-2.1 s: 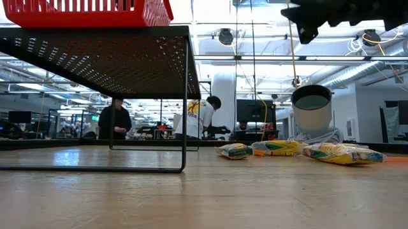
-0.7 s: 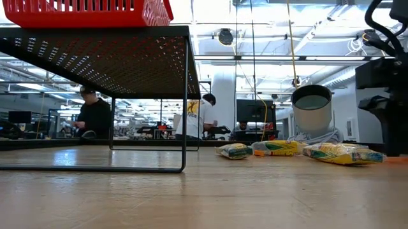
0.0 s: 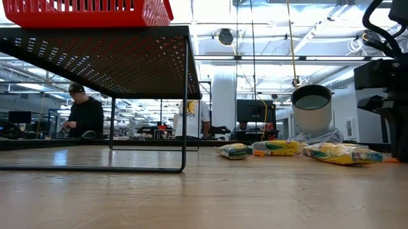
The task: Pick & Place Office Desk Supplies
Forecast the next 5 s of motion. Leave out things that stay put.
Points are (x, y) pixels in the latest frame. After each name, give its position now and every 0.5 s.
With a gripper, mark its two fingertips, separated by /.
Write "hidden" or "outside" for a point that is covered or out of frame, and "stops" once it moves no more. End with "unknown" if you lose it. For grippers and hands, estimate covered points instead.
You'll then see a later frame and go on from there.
orange rubber band: (384, 159) (369, 125) (325, 81) (291, 46) (279, 17) (277, 8) (278, 5) stops
robot's left gripper: (155, 22)/(156, 7) (155, 22)/(156, 7) (155, 21)/(156, 6) (156, 20)/(156, 5) (182, 6)/outside outside outside outside outside outside (271, 1)/outside
robot's right gripper: outside (381, 124)/(381, 124) (329, 73)/(329, 73) (294, 51)/(294, 51) (284, 20)/(284, 20) (282, 1)/(282, 1) (279, 1)/(279, 1) (279, 1)/(279, 1) (278, 2)/(278, 2) (278, 2)/(278, 2) (277, 6)/(277, 6)

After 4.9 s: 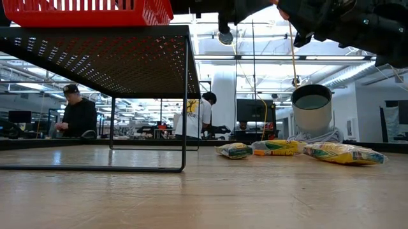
orange rubber band: (276, 4) (276, 4) (274, 5) (237, 3) (178, 12) hidden hidden hidden hidden hidden hidden
robot's left gripper: outside outside outside outside (183, 13)/(183, 12) (160, 24)/(160, 23) (161, 34)/(161, 20) (140, 10)/outside (147, 28)/(148, 12) (149, 36)/(152, 22) (149, 37)/(152, 22)
robot's right gripper: (277, 6)/(277, 6) (277, 7)/(277, 7) (276, 8)/(275, 10) (285, 13)/(279, 21) (289, 17)/(283, 25) (288, 20)/(283, 27) (288, 21)/(283, 28) (285, 79)/(285, 81) (298, 136)/(299, 134) (305, 159)/(308, 155) (317, 167)/(317, 164)

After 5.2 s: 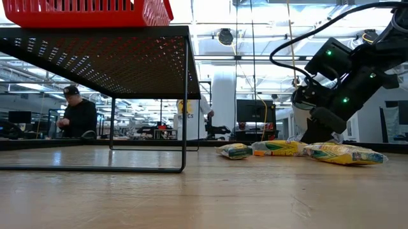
orange rubber band: hidden (303, 139) (286, 106) (279, 61) (282, 40) (286, 24) (274, 10) (250, 6) (242, 6) hidden hidden
robot's left gripper: (149, 37)/(152, 22) (149, 37)/(152, 22) (152, 34)/(156, 18) (175, 27)/(180, 9) (201, 18)/outside (222, 17)/outside (246, 14)/outside (246, 16)/outside (245, 19)/(252, 3) (247, 13)/(247, 13) (219, 3)/(219, 2)
robot's right gripper: (318, 167)/(318, 165) (298, 147)/(298, 147) (274, 99)/(274, 99) (268, 51)/(268, 51) (274, 26)/(274, 26) (276, 13)/(276, 13) outside outside outside outside outside/(253, 3)

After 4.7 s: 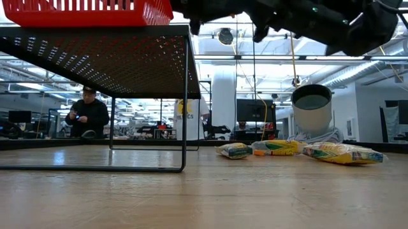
orange rubber band: hidden hidden hidden hidden hidden hidden hidden hidden hidden (266, 109) (262, 89)
robot's left gripper: (241, 9)/(241, 9) (201, 10)/(201, 10) (156, 41)/(156, 40) (154, 45)/(156, 33) (147, 23)/(145, 1) (134, 7)/outside (140, 22)/(143, 6) (140, 22)/(143, 7) (140, 22)/(143, 5) (140, 22)/(144, 5) (149, 31)/(153, 16)
robot's right gripper: outside (265, 2)/(261, 10) (267, 11)/(264, 18) (266, 15)/(263, 22) (260, 35)/(260, 41) (275, 111)/(280, 111) (292, 138)/(297, 138) (294, 152)/(298, 151) (295, 151)/(295, 151) (277, 121)/(277, 121) (253, 79)/(253, 79)

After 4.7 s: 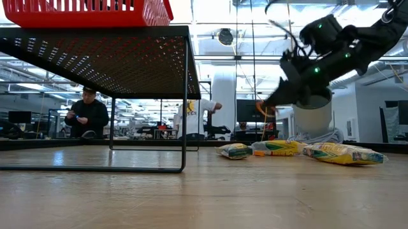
orange rubber band: (266, 109) (259, 76) (251, 47) (241, 31) (232, 16) (225, 7) (221, 9) (217, 10) (185, 8) hidden hidden
robot's left gripper: (142, 24)/(145, 8) (154, 36)/(159, 22) (163, 33)/(168, 20) (169, 20)/(174, 4) (199, 6)/outside (212, 10)/outside (216, 13)/outside (218, 7)/(220, 4) outside (162, 27)/(162, 26) (160, 40)/(162, 31)
robot's right gripper: (264, 103)/(264, 103) (250, 69)/(250, 69) (253, 33)/(253, 33) (253, 17)/(253, 17) (232, 4)/(232, 4) outside outside outside (218, 10)/(215, 18) (238, 23)/(233, 34) (240, 28)/(235, 38)

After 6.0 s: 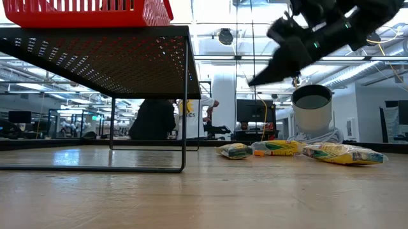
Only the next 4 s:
orange rubber band: hidden hidden hidden hidden (251, 54) (249, 30) (236, 24) (225, 26) (217, 28)
robot's left gripper: (148, 4)/outside (153, 3)/outside (158, 14)/outside (160, 15)/outside (174, 9)/outside (212, 12)/outside (223, 30)/(230, 14) (232, 30)/(240, 16) (233, 32)/(236, 27)
robot's right gripper: (250, 83)/(250, 84) (273, 142)/(274, 140) (276, 162)/(277, 160) (264, 139)/(264, 139) (250, 59)/(250, 59) (252, 12)/(252, 12) (238, 5)/(238, 5) (219, 9)/(219, 9) (220, 8)/(220, 8)

